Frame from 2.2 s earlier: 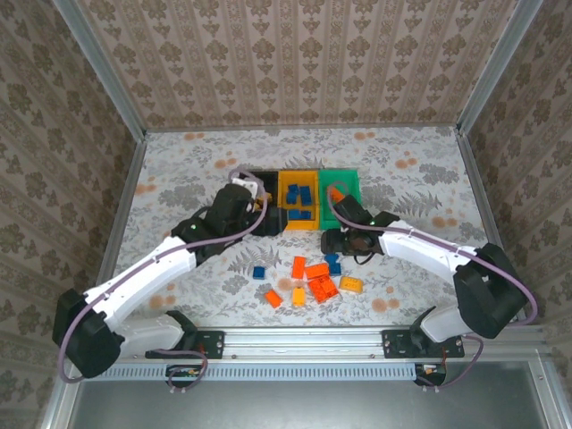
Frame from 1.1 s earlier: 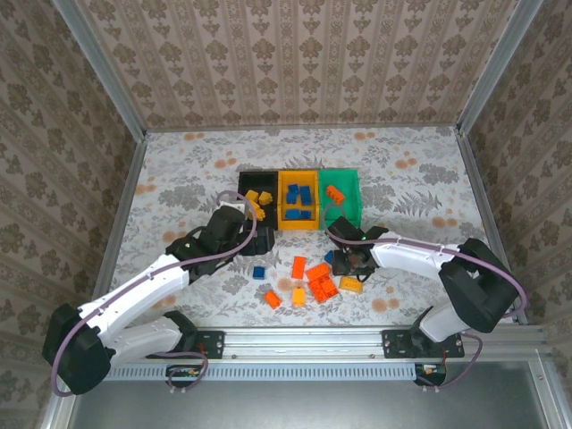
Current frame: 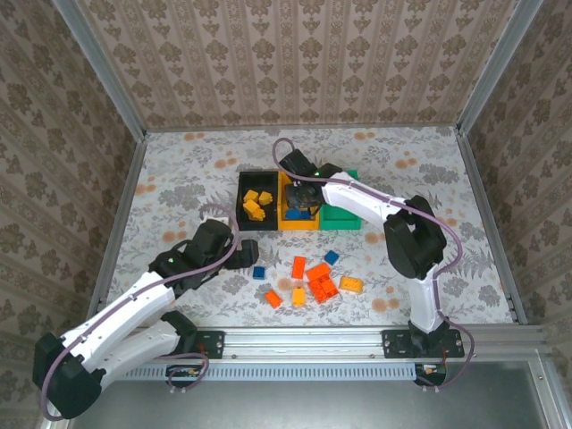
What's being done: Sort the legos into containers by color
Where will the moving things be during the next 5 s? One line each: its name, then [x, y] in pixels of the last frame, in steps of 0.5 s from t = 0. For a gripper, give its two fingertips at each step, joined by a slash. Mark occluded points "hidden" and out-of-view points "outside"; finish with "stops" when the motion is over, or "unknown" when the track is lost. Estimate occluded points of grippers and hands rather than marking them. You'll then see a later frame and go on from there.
blue lego brick: [258, 273] [258, 273] hidden hidden hidden hidden hidden [296, 204] stops
robot's left gripper: [220, 249]/[252, 247] [219, 253]/[251, 252] [241, 267]/[266, 273] [256, 273]/[268, 277] [266, 243]/[276, 246] [286, 200]/[297, 203] [285, 190]/[315, 196] [262, 219]/[293, 226] [236, 241]/[268, 244] [234, 241]/[265, 243] [229, 246]/[261, 247]
robot's right gripper: [294, 200]/[304, 198] [290, 195]/[312, 193] [308, 209]/[332, 208] [312, 205]/[337, 205] [325, 208]/[349, 210] [345, 213]/[369, 217] [345, 220]/[370, 225] [327, 249]/[352, 249] [328, 255]/[348, 255] [337, 255]/[347, 255] [309, 208]/[319, 207]

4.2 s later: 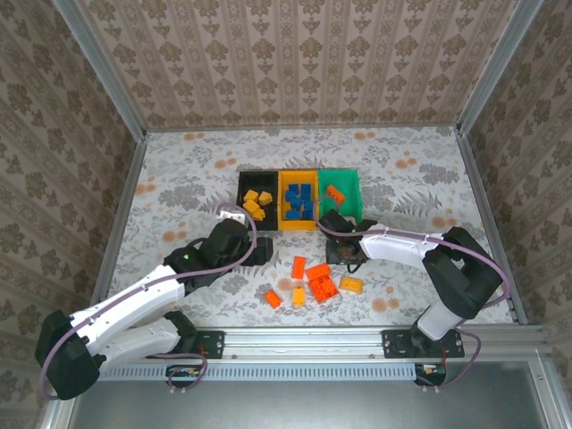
robot's left gripper: [234, 241]/[266, 243] [233, 241]/[264, 243] [229, 247]/[260, 247] [228, 251]/[259, 252] stops
robot's right gripper: [334, 255]/[349, 255] [334, 244]/[344, 243] [293, 196]/[304, 195] [290, 188]/[309, 186] [309, 218]/[335, 215] [314, 272]/[344, 265] [304, 273]/[334, 263] [310, 276]/[331, 268] [319, 252]/[338, 247] [329, 200]/[349, 200] [322, 198]/[350, 199]

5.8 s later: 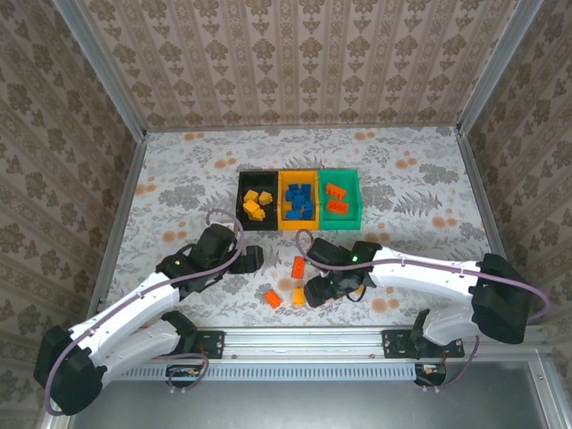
robot's left gripper: [227, 255]/[257, 254] [226, 255]/[256, 253] [224, 256]/[254, 254] [224, 256]/[254, 254] [226, 256]/[255, 254] [229, 256]/[259, 256] [258, 277]/[285, 290] [263, 289]/[284, 304] [266, 293]/[277, 302] [303, 229]/[315, 236] [326, 189]/[340, 195]
robot's right gripper: [313, 297]/[334, 288] [318, 317]/[337, 307] [310, 298]/[326, 289] [324, 286]/[333, 281] [334, 203]/[344, 203] [324, 193]/[348, 192] [328, 200]/[354, 199] [329, 201]/[355, 200] [333, 195]/[360, 196] [355, 208]/[382, 212] [364, 218]/[391, 224]

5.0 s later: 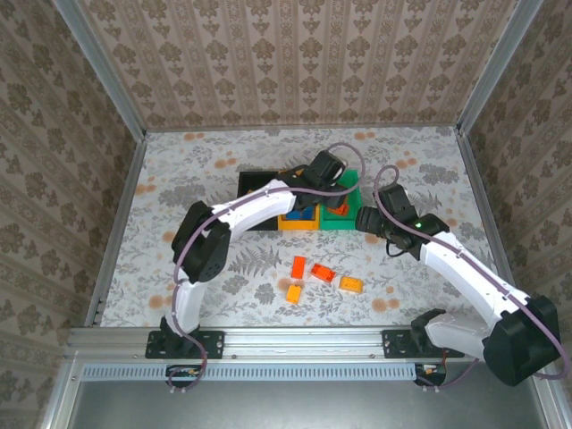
long yellow lego brick: [350, 284] [350, 284] [350, 288] [350, 293] [350, 295] [344, 284] [314, 255] [285, 225] [262, 201] stops
robot's left gripper: [326, 189]/[340, 195] [327, 175]/[353, 184] [292, 196]/[322, 205] [249, 229]/[280, 235] [236, 236]/[268, 239] [228, 238]/[260, 240] [220, 248]/[252, 249] [221, 252]/[253, 253] [250, 255]/[278, 263] [283, 279]/[303, 293] [286, 288]/[294, 295]
robot's right gripper: [364, 218]/[391, 224] [361, 223]/[389, 229] [334, 264]/[360, 264] [335, 297]/[356, 294] [341, 296]/[357, 292] [333, 277]/[344, 274] [272, 198]/[282, 196] [250, 182]/[272, 178] [276, 186]/[302, 184] [316, 197]/[343, 199] [321, 192]/[347, 195]

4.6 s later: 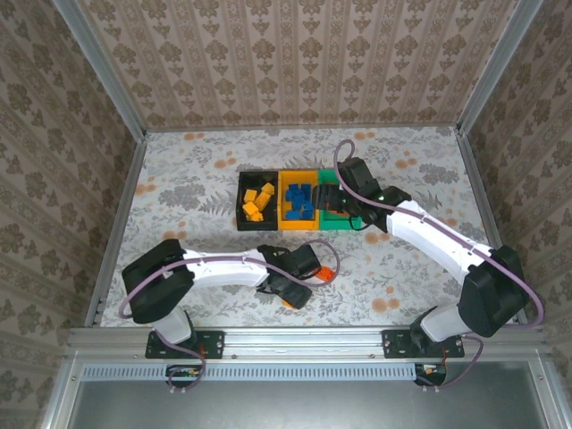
orange lego brick: [323, 273] [323, 273] [323, 273] [323, 273] [323, 273] [323, 273] hidden hidden hidden [340, 187] [340, 187]
small yellow lego brick: [290, 300] [282, 298] hidden hidden [258, 198] stops
robot's left gripper: [283, 284]/[300, 298] [284, 287]/[292, 294] [255, 223]/[266, 225] [250, 177]/[260, 178] [251, 165]/[282, 168] [238, 206]/[270, 208] [230, 224]/[261, 224] [230, 235]/[261, 235] [236, 251]/[267, 252] [236, 255]/[267, 255] [225, 251]/[257, 250]
robot's right gripper: [318, 196]/[345, 198] [321, 191]/[347, 195] [327, 196]/[353, 200] [331, 201]/[357, 205] [322, 229]/[349, 229] [306, 271]/[329, 263] [316, 282]/[330, 274] [329, 242]/[338, 240] [337, 186]/[346, 186] [329, 179]/[352, 181] [312, 209]/[339, 210]

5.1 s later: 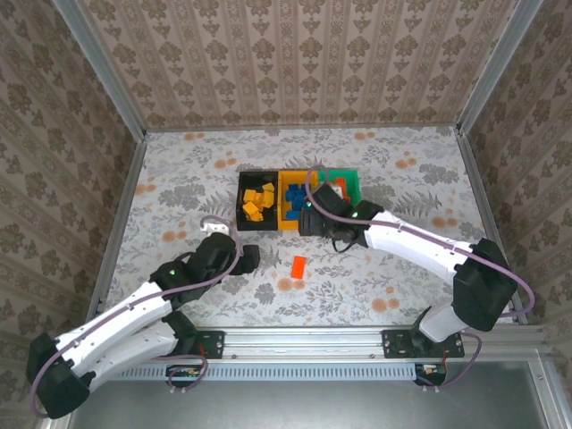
orange lego brick: [299, 267] [299, 267] [305, 268] [314, 263] [339, 215] [336, 197] [334, 186] stops
robot's left gripper: [220, 250]/[252, 249] [204, 249]/[236, 246] [203, 253]/[236, 249] [204, 253]/[236, 249] [208, 252]/[240, 249] [209, 251]/[241, 247] [203, 227]/[237, 225] [155, 201]/[189, 193] [164, 210]/[195, 207] [165, 204]/[196, 201] [165, 203]/[196, 200]
robot's right gripper: [307, 223]/[334, 223] [293, 262]/[318, 257] [295, 263]/[313, 259] [308, 263]/[318, 261] [338, 200]/[349, 201] [335, 182]/[358, 182] [344, 176]/[378, 180] [353, 191]/[387, 196] [381, 187]/[416, 194] [400, 196]/[433, 202] [387, 201]/[418, 203]

